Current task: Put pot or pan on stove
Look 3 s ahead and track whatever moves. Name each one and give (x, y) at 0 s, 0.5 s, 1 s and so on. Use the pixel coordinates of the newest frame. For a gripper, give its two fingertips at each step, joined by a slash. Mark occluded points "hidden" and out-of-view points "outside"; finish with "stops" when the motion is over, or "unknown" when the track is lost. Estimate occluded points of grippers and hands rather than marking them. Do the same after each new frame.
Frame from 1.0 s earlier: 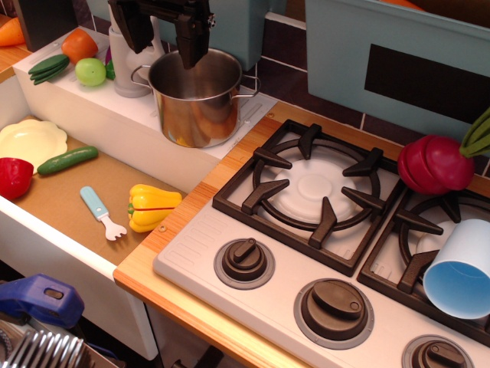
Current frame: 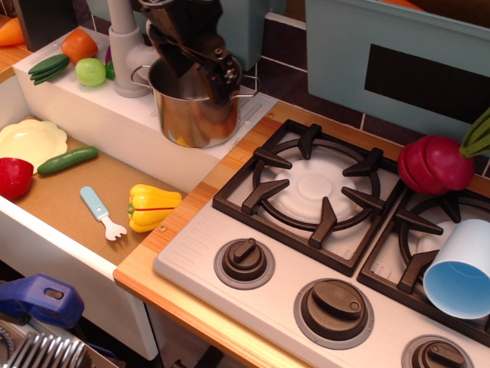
stainless steel pot: (196, 98) (196, 98) (196, 98) (189, 98) (189, 82) (232, 69) (288, 98)
black robot gripper: (179, 76)/(220, 103) (188, 88)/(225, 113) (190, 103)/(224, 128) (214, 115)/(225, 124) (222, 99)/(234, 105) (276, 92)/(289, 96) (335, 114)/(348, 117)

